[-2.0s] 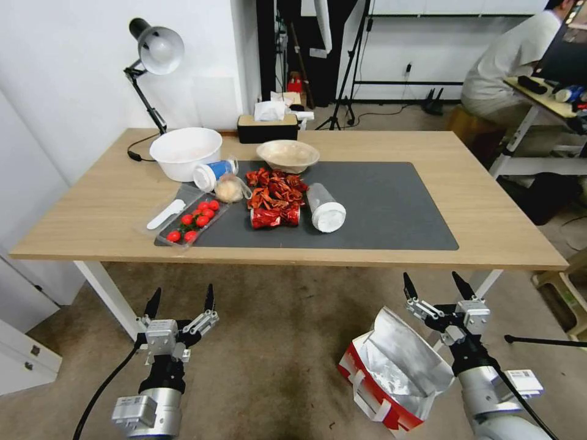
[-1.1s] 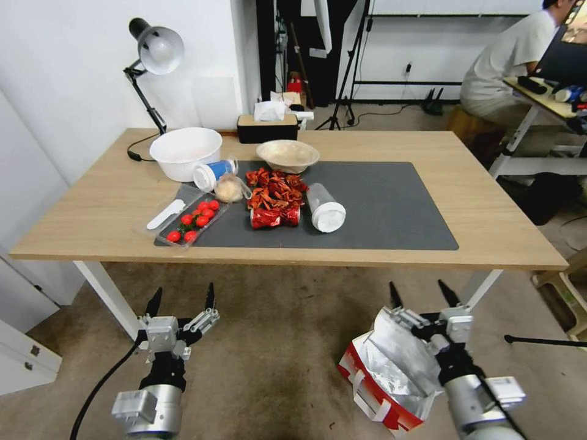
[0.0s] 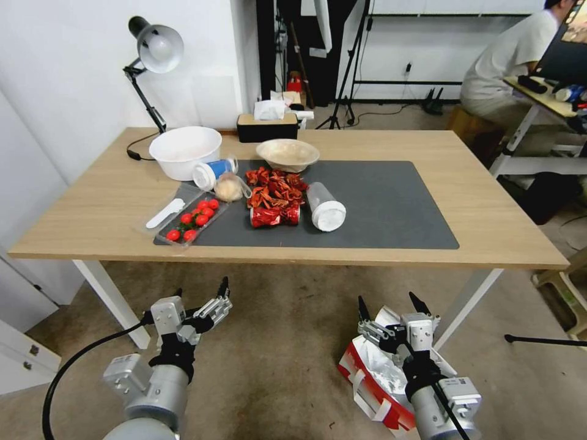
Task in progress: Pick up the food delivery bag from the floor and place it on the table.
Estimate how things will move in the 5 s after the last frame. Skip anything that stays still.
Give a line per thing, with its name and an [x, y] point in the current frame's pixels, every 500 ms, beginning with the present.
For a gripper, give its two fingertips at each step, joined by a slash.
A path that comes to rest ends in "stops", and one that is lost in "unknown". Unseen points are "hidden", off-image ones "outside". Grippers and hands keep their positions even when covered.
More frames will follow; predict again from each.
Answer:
red and white food delivery bag: [394, 372] [397, 370] [399, 368] [401, 365] [404, 363] [406, 361] [408, 358] [411, 356] [413, 353] [415, 351] [418, 349]
robot's right gripper: [410, 294]/[360, 298] [414, 292]/[365, 295] [416, 289]/[366, 292] [420, 289]/[370, 291] [419, 289]/[369, 292] [418, 290]/[368, 293] [417, 289]/[368, 293] [417, 291]/[367, 295] [416, 291]/[367, 296] [415, 292]/[366, 296] [422, 291]/[372, 294]

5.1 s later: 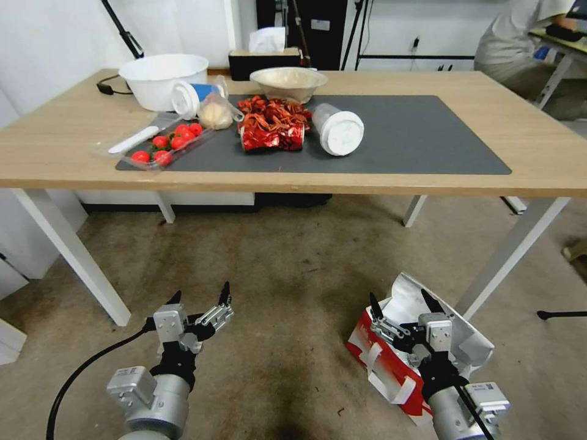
red and white food delivery bag: [418, 348] [422, 346] [424, 343] [427, 341] [430, 338] [432, 335] stops
robot's right gripper: [422, 291]/[372, 294] [418, 292]/[369, 295] [416, 292]/[367, 296] [417, 292]/[368, 296] [418, 291]/[370, 295] [419, 292]/[371, 296] [418, 293]/[370, 297] [420, 293]/[371, 297] [424, 275]/[377, 284] [464, 270]/[422, 286] [494, 270]/[458, 288]

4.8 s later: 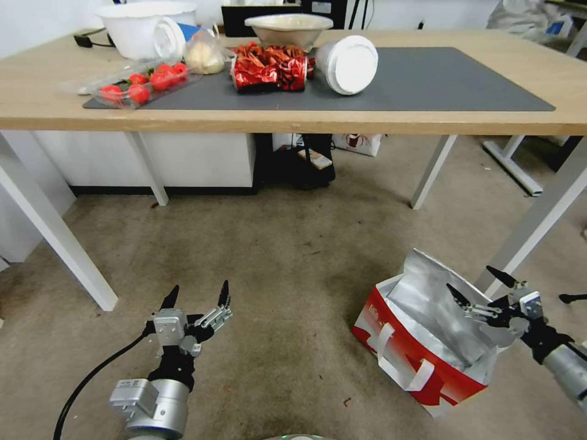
red and white food delivery bag: [434, 333] [434, 333] [434, 333] [434, 333] [434, 332] [433, 331] [434, 341] [439, 356] [439, 366] [438, 372] [437, 378]
robot's left gripper: [180, 286]/[227, 281] [181, 287]/[227, 282] [179, 290]/[225, 285] [178, 291]/[224, 284] [177, 290]/[223, 283] [174, 288]/[221, 280] [173, 288]/[220, 280] [172, 287]/[219, 280] stops
robot's right gripper: [486, 268]/[446, 285] [494, 266]/[463, 287] [484, 279]/[460, 303] [472, 287]/[450, 311] [477, 298]/[456, 320] [471, 303]/[462, 313] [467, 309]/[467, 309] [460, 301]/[460, 302] [460, 306]/[460, 306] [451, 302]/[451, 302] [444, 304]/[444, 304]

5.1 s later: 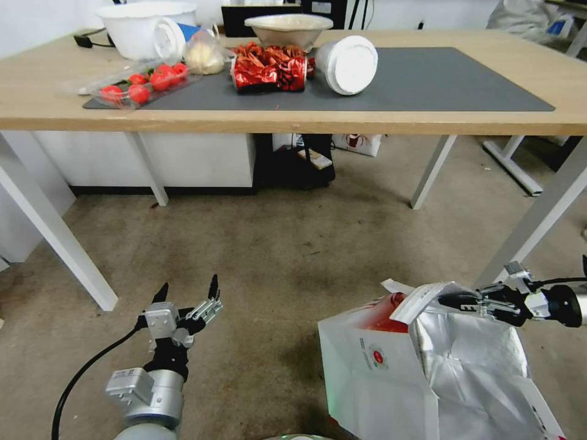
robot's left gripper: [170, 284]/[217, 276] [168, 282]/[215, 274] [165, 281]/[212, 271] [163, 281]/[210, 270] [162, 280]/[210, 269] stops

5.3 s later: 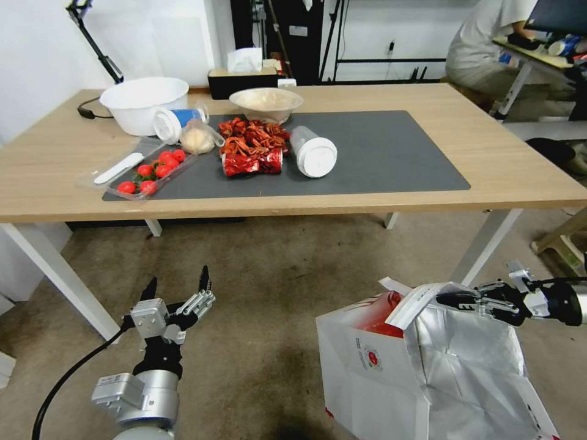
red and white food delivery bag: [433, 373] [433, 373] [433, 373] [433, 373] [433, 373] [433, 373] [434, 373] [435, 372] [436, 367] [437, 361] [436, 353]
robot's left gripper: [158, 278]/[207, 267] [158, 277]/[206, 265] [157, 276]/[205, 264] [156, 276]/[205, 264] [156, 276]/[205, 265] [156, 277]/[205, 265] [155, 278]/[203, 265] [153, 278]/[201, 265] [152, 277]/[200, 264] [150, 276]/[199, 263] [144, 275]/[194, 261]
robot's right gripper: [441, 301]/[441, 301] [441, 301]/[441, 301] [440, 302]/[440, 302] [441, 301]/[441, 301] [440, 302]/[440, 302] [440, 301]/[440, 301] [441, 301]/[441, 301] [441, 300]/[441, 300] [443, 293]/[443, 294] [450, 283]/[450, 283] [457, 271]/[457, 271]

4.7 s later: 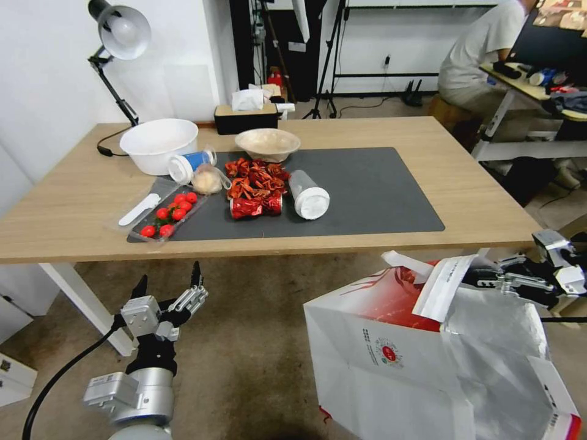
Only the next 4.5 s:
red and white food delivery bag: [438, 358] [432, 341] [424, 310] [431, 266] [417, 200] [440, 139] [459, 119] [449, 123] [438, 125] [437, 127]
robot's right gripper: [454, 279]/[454, 279] [460, 262]/[460, 263] [478, 217]/[478, 217] [494, 173]/[494, 174] [496, 127]/[497, 127] [518, 83]/[518, 83] [518, 123]/[518, 123] [493, 136]/[493, 136] [489, 128]/[489, 128] [491, 130]/[491, 130]

